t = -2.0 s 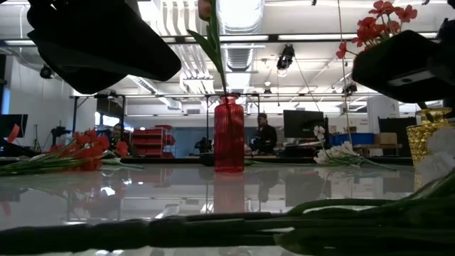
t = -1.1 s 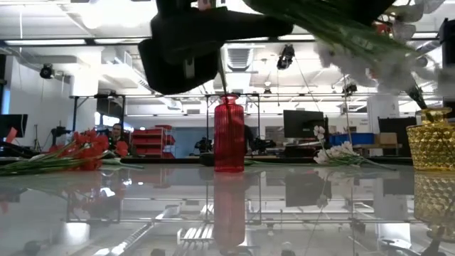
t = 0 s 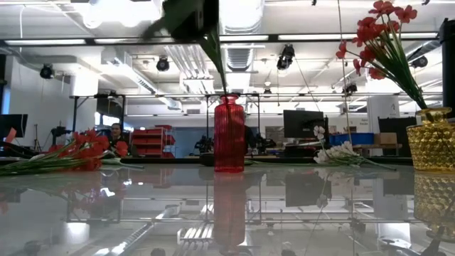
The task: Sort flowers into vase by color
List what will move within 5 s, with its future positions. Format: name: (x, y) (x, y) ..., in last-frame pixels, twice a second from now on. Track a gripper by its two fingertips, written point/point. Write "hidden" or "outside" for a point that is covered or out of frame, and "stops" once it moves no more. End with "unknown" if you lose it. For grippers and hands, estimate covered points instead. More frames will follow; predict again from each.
white flower bunch: (173, 14) hidden hidden hidden hidden hidden hidden (246, 14) (240, 21) (234, 30) (232, 41)
robot's left gripper: outside outside outside outside outside outside outside (179, 58)/(183, 54) (186, 71)/(190, 68) (179, 77)/(183, 75) (180, 77)/(184, 75)
robot's right gripper: outside outside outside outside outside outside outside outside outside outside (232, 11)/(232, 11)

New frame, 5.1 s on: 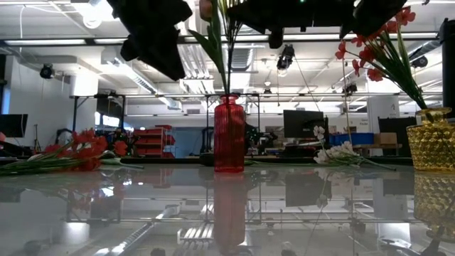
white flower bunch: (232, 43) (227, 51) (224, 58) (223, 64) (232, 57) (237, 60) (239, 62) stops
robot's left gripper: (178, 79)/(182, 77) (165, 74)/(169, 72) (163, 70)/(168, 68) (163, 70)/(168, 68) (162, 66)/(167, 63) (165, 65)/(170, 62) (166, 64)/(171, 61) (167, 61)/(172, 58) (167, 62)/(172, 60) (168, 69)/(170, 68) (148, 66)/(149, 65)
robot's right gripper: (232, 13)/(232, 13) (222, 39)/(222, 39) (220, 52)/(220, 52) (222, 66)/(222, 67) (229, 46)/(233, 52) (243, 31)/(245, 40) (254, 38)/(256, 47) (270, 31)/(271, 44) (282, 10)/(291, 18) (299, 77)/(314, 81) (318, 130)/(336, 130)

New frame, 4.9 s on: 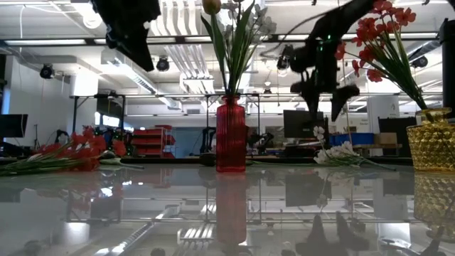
white flower bunch: (344, 154) (337, 151) (325, 148) (307, 115) (281, 37) hidden hidden hidden hidden (260, 9) (256, 18)
robot's left gripper: (149, 70)/(151, 69) (146, 54)/(148, 52) (157, 46)/(160, 43) (162, 41)/(164, 37) (167, 41)/(166, 35) (173, 60)/(173, 54) (179, 74)/(179, 70) (191, 99)/(189, 96) (189, 109)/(185, 105) (191, 106)/(188, 102) (201, 99)/(198, 96)
robot's right gripper: (313, 120)/(331, 122) (339, 157)/(357, 155) (344, 166)/(352, 165) (290, 109)/(290, 109) (269, 20)/(269, 20) outside outside outside outside outside outside

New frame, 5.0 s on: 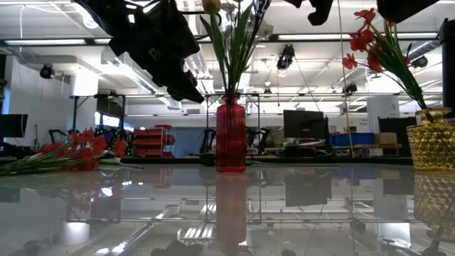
white flower bunch: (256, 18) (250, 27) (246, 34) (242, 41) (240, 48) (240, 53) (225, 50) (227, 51) (228, 51) (231, 52) (233, 52)
robot's left gripper: (201, 99)/(198, 96) (208, 102)/(206, 99) (223, 105)/(222, 102) (225, 109)/(224, 106) (225, 109)/(224, 106) (225, 108)/(225, 105) (209, 101)/(208, 98) (180, 105)/(181, 104) (151, 129)/(154, 128) stops
robot's right gripper: outside (257, 5)/(257, 5) (251, 8)/(251, 8) (243, 39)/(243, 39) (244, 60)/(244, 61) (244, 73)/(251, 77) (229, 49)/(244, 58) (235, 33)/(252, 45) outside/(247, 10) outside/(261, 12) (282, 19)/(294, 33)

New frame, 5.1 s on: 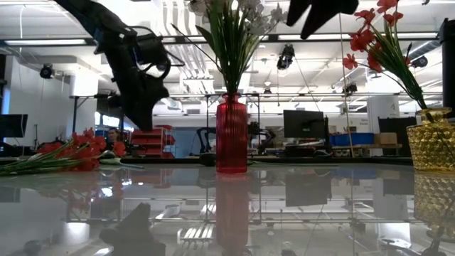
dark tulip: (117, 161) (117, 161) (118, 161) (118, 161) (118, 161) (141, 110) (165, 58) hidden hidden hidden hidden
robot's left gripper: (146, 130)/(150, 130) (113, 141)/(119, 142) (118, 157)/(125, 157) (111, 159)/(125, 158) (111, 163)/(121, 164) (128, 160)/(128, 160) (170, 66)/(170, 66) outside outside outside outside
robot's right gripper: (291, 24)/(302, 37) (293, 26)/(303, 38) (292, 26)/(303, 38) (294, 24)/(305, 37) (294, 24)/(305, 37) (290, 3)/(302, 21) outside outside outside outside outside

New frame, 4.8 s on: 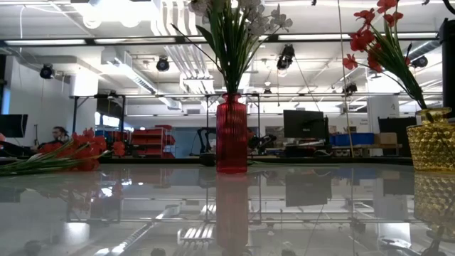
dark tulip: hidden hidden hidden (413, 23) (409, 34) (409, 39) (406, 48) (403, 55) stops
robot's left gripper: outside outside outside outside outside outside outside outside outside (120, 14)/(118, 9) (117, 24)/(116, 21)
robot's right gripper: outside outside outside outside outside (373, 0)/(373, 1) (396, 30)/(397, 34) outside outside outside (278, 29)/(285, 35)

